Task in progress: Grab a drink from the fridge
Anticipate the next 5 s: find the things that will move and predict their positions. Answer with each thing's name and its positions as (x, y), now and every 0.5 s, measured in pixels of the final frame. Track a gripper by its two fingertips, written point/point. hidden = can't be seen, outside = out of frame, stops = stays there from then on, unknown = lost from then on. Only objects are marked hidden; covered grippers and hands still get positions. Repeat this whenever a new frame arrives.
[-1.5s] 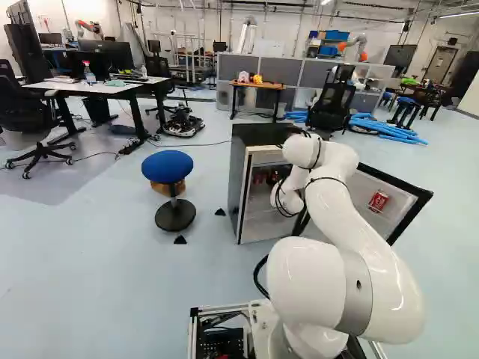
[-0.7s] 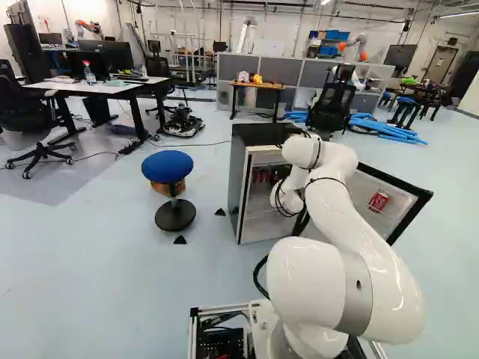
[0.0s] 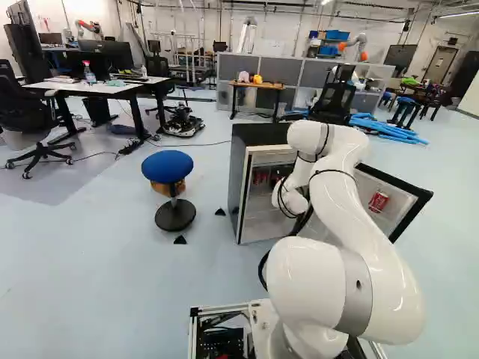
red soda can: (275, 179) (277, 179) (277, 180) (278, 181) (279, 184) (281, 184) (283, 182) (284, 179) (284, 177) (286, 176) (286, 171)
robot's right gripper: (271, 178)/(278, 178) (272, 179)/(279, 179) (272, 179)/(280, 179) (273, 179)/(281, 180) (273, 180)/(282, 180) (274, 180)/(284, 181) (277, 177)/(287, 177) (278, 170)/(288, 171) (279, 171)/(289, 171) (279, 172)/(290, 172) (280, 167)/(290, 166)

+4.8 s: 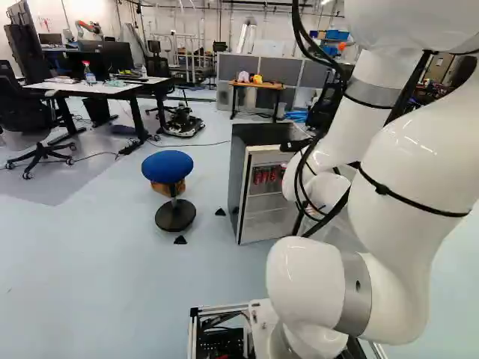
red soda can: (287, 174) (286, 167) (285, 157) (285, 145) (281, 138) (278, 133) (275, 129) hidden hidden hidden hidden
robot's right gripper: (279, 170)/(290, 170) (280, 161)/(290, 160) (279, 150)/(290, 149) (278, 140)/(289, 139) (276, 129)/(286, 128) (270, 125)/(280, 124) (268, 124)/(277, 123) (267, 123)/(275, 122) (265, 120)/(274, 119) stops

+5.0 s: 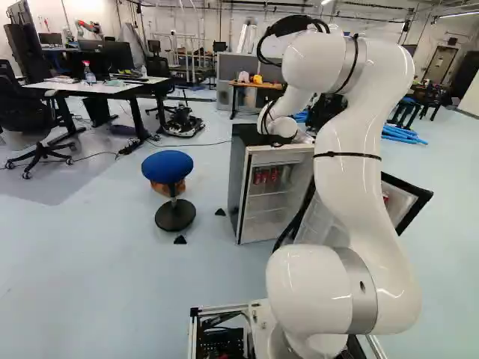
robot's right gripper: (264, 120)/(272, 120) (264, 120)/(272, 120) (264, 120)/(272, 120) (264, 121)/(272, 121) (261, 121)/(276, 121) (259, 123)/(282, 123) (265, 126)/(289, 127) (274, 123)/(300, 125) (283, 121)/(310, 122) (291, 123)/(319, 123) (300, 130)/(330, 130)

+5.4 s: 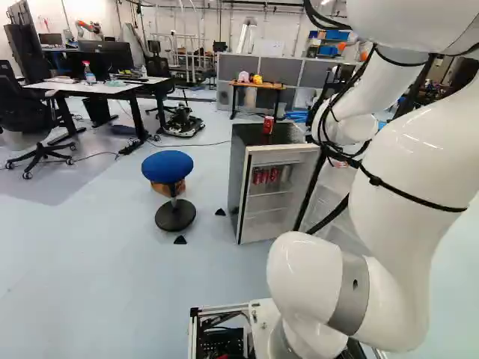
robot's right gripper: (310, 139)/(342, 141) (323, 150)/(356, 155) (335, 153)/(368, 163) (346, 150)/(380, 160) (354, 146)/(388, 157) (356, 145)/(391, 155) (356, 149)/(390, 159) (356, 153)/(389, 164) (358, 153)/(390, 163) (358, 156)/(389, 167) (358, 159)/(388, 171)

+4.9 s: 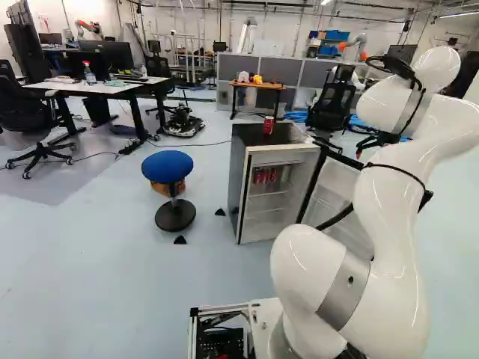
mini fridge door: (357, 209) (357, 209) (357, 209) (357, 209) (357, 209) (356, 210) (352, 213) (345, 215) (337, 218) (328, 218) (320, 218)
robot's right gripper: (358, 158)/(388, 170) (358, 159)/(388, 171) (356, 164)/(385, 176) (356, 165)/(385, 177) (356, 167)/(386, 180) (356, 170)/(386, 184) (355, 173)/(386, 187) (354, 175)/(386, 190) (350, 178)/(383, 193) (344, 180)/(377, 195) (337, 181)/(370, 196)

